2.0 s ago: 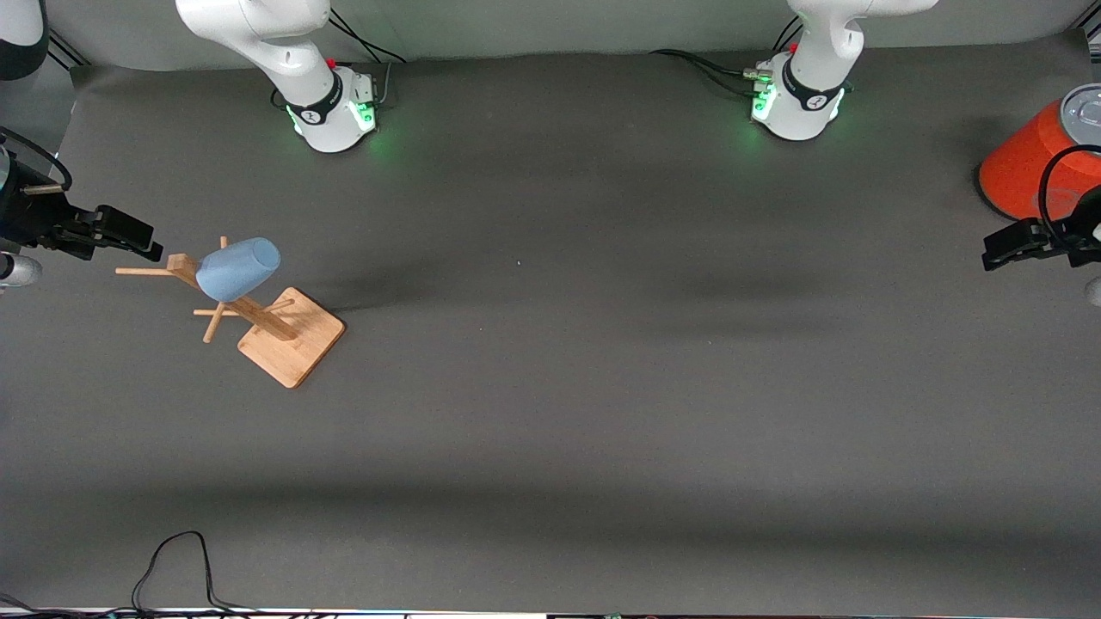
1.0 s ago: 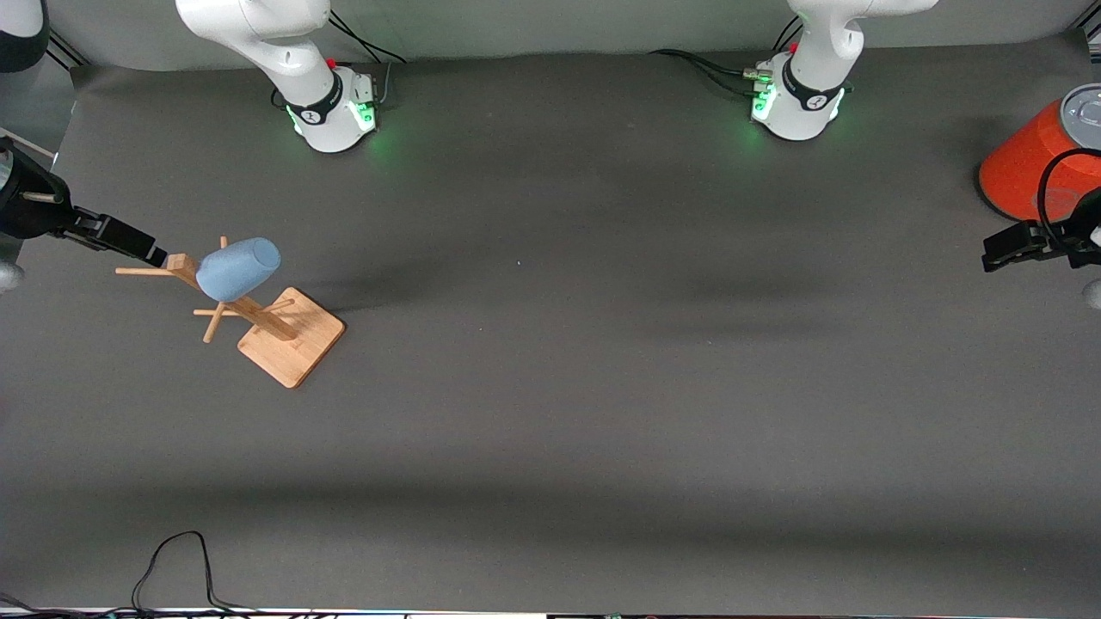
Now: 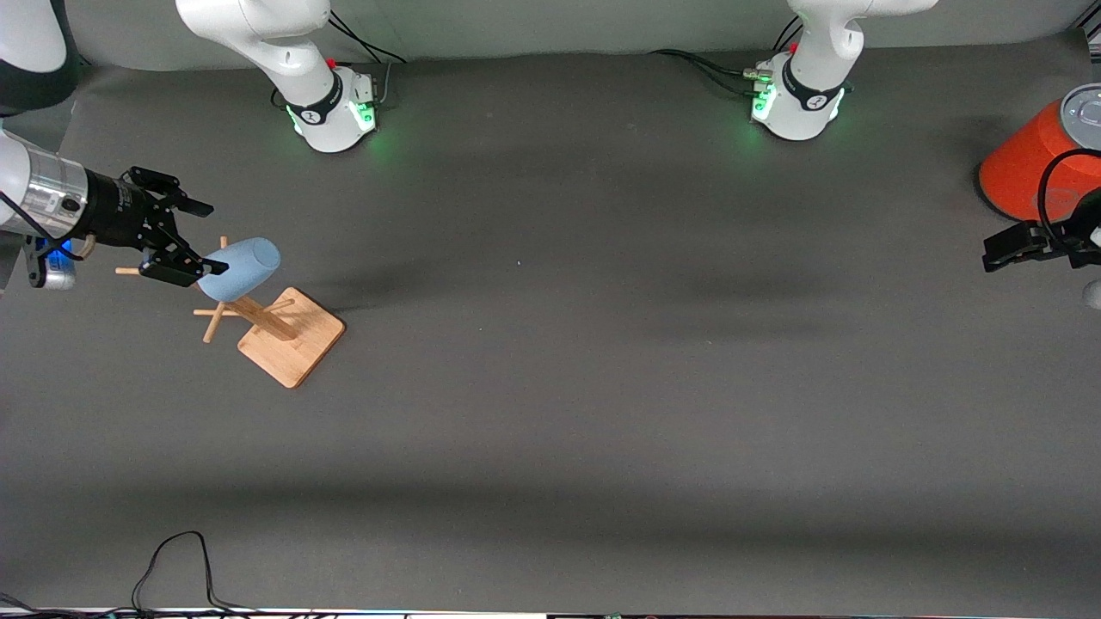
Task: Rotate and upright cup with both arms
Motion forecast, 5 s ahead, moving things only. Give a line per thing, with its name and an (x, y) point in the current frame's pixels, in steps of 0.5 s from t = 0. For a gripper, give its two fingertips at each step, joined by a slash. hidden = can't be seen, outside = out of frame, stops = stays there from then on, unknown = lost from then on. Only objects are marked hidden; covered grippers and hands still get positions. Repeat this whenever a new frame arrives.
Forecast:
light blue cup: (237, 268) (237, 268) (238, 269) (239, 269) (239, 270) (239, 270) (239, 270) (239, 272) (237, 273) (249, 264) (314, 254)
robot's right gripper: (211, 214)/(224, 267) (233, 230)/(244, 281) (243, 242)/(252, 291) (247, 250)/(255, 293) (243, 246)/(251, 288) (239, 241)/(246, 283) (237, 242)/(245, 292) (244, 252)/(253, 300) (247, 257)/(254, 297) (259, 249)/(265, 290) (316, 226)/(320, 270)

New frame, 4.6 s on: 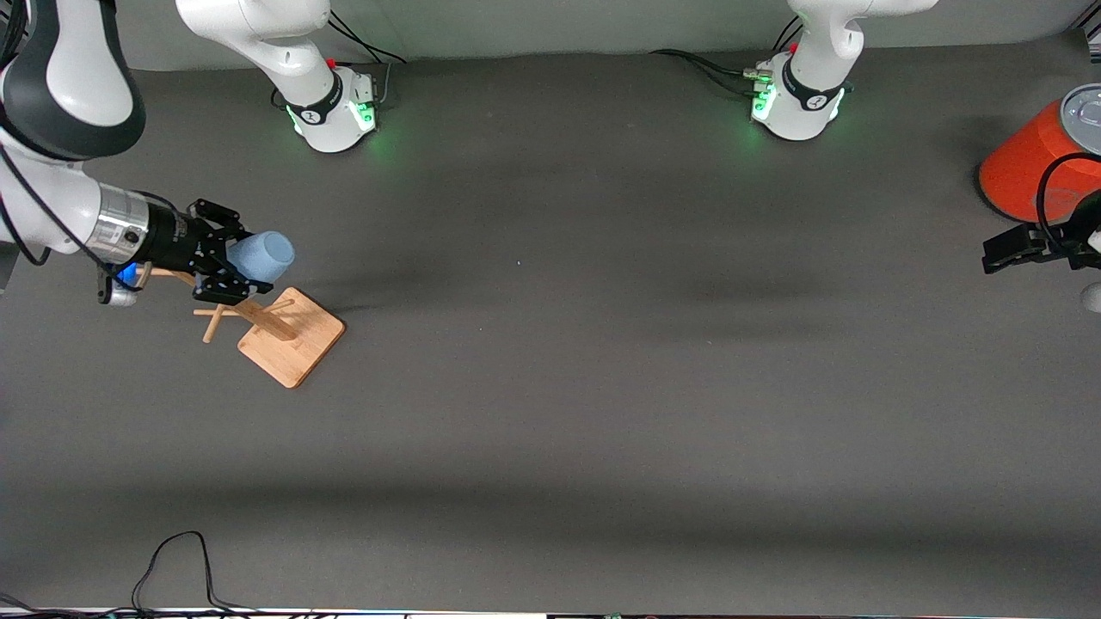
light blue cup: (253, 261) (340, 251) (428, 240) (501, 237) (541, 242) (550, 253) (548, 267) stops
robot's left gripper: (990, 266)/(1069, 262) (990, 266)/(1069, 262) (989, 267)/(1069, 263) (992, 267)/(1071, 263) (990, 278)/(1069, 274) (984, 289)/(1061, 286) (974, 291)/(1051, 288) (965, 290)/(1041, 289) (940, 281)/(1015, 282) (814, 277)/(883, 270) (632, 299)/(689, 282)
robot's right gripper: (266, 245)/(271, 287) (344, 214)/(348, 259) (439, 210)/(442, 255) (510, 223)/(517, 262) (543, 230)/(551, 263) (545, 240)/(553, 271) (544, 242)/(553, 281) (548, 241)/(560, 281) (488, 231)/(511, 277) (333, 230)/(370, 272) (186, 232)/(235, 260)

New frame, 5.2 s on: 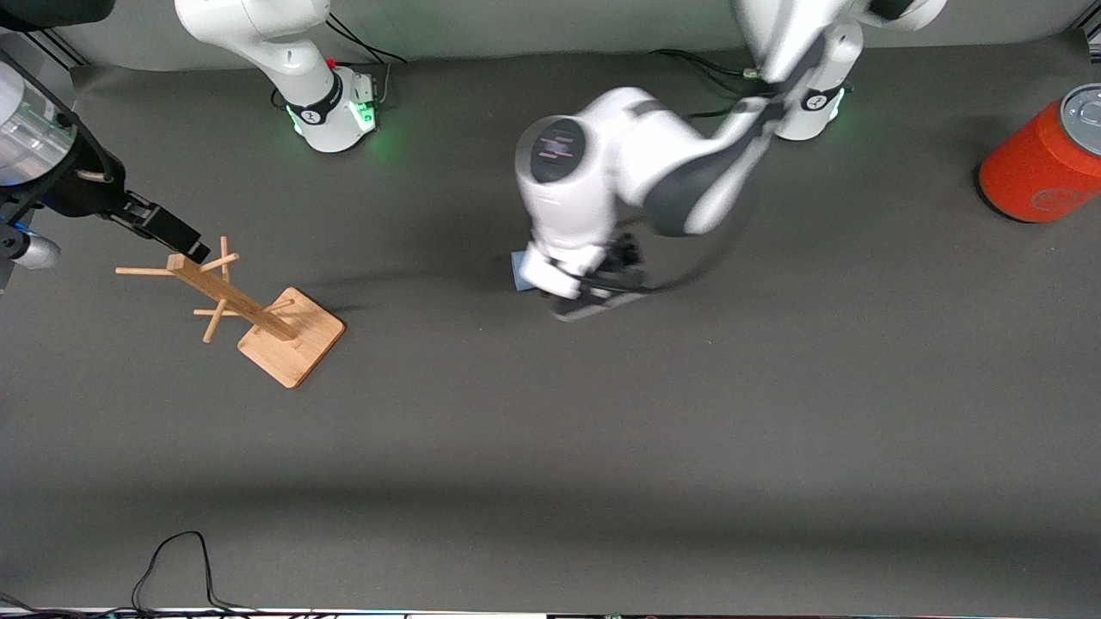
light blue cup: (540, 268) (540, 268) (540, 268) (546, 269) (556, 273) (574, 284) (595, 297) (616, 325) (604, 320) stops
robot's left gripper: (564, 293)/(616, 275) (496, 278)/(539, 265) (514, 279)/(549, 277) (529, 279)/(546, 281) (556, 283)/(559, 284) (592, 289)/(598, 289) (614, 295)/(619, 295) (633, 324)/(637, 322) (618, 322)/(629, 317) (593, 320)/(636, 303) (596, 322)/(642, 301)
robot's right gripper: (150, 232)/(202, 256) (112, 223)/(167, 240) (85, 228)/(143, 239) (98, 231)/(155, 242) (128, 234)/(188, 243) stops

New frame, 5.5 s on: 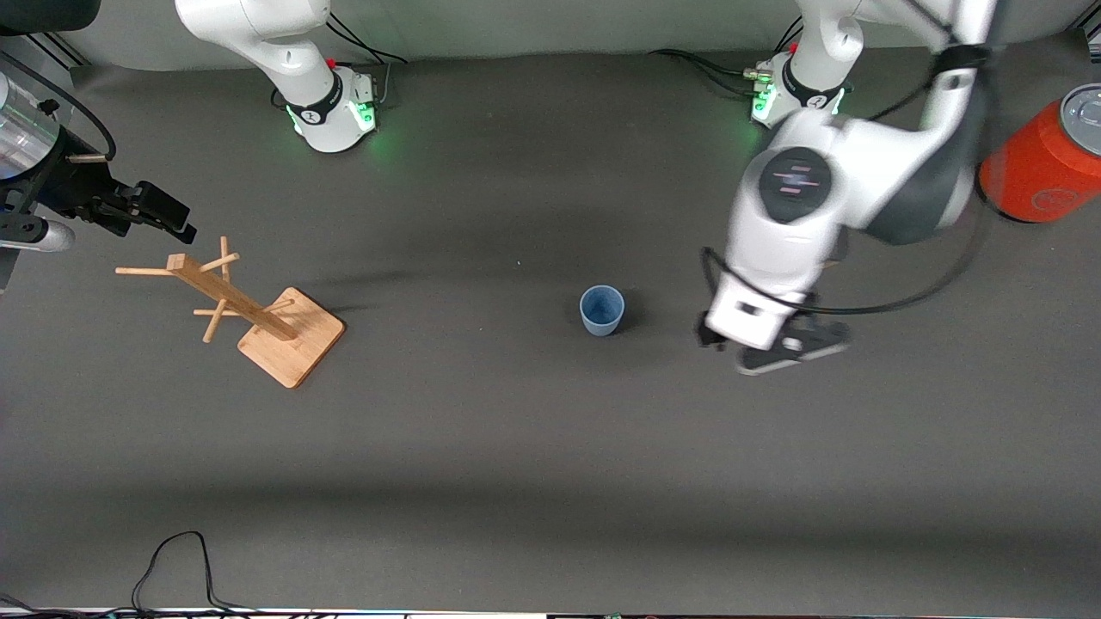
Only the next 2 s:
robot's left gripper: (717, 344)/(776, 327) (888, 311)/(957, 304) (993, 289)/(1066, 279) (991, 281)/(1065, 273) (979, 279)/(1054, 272)

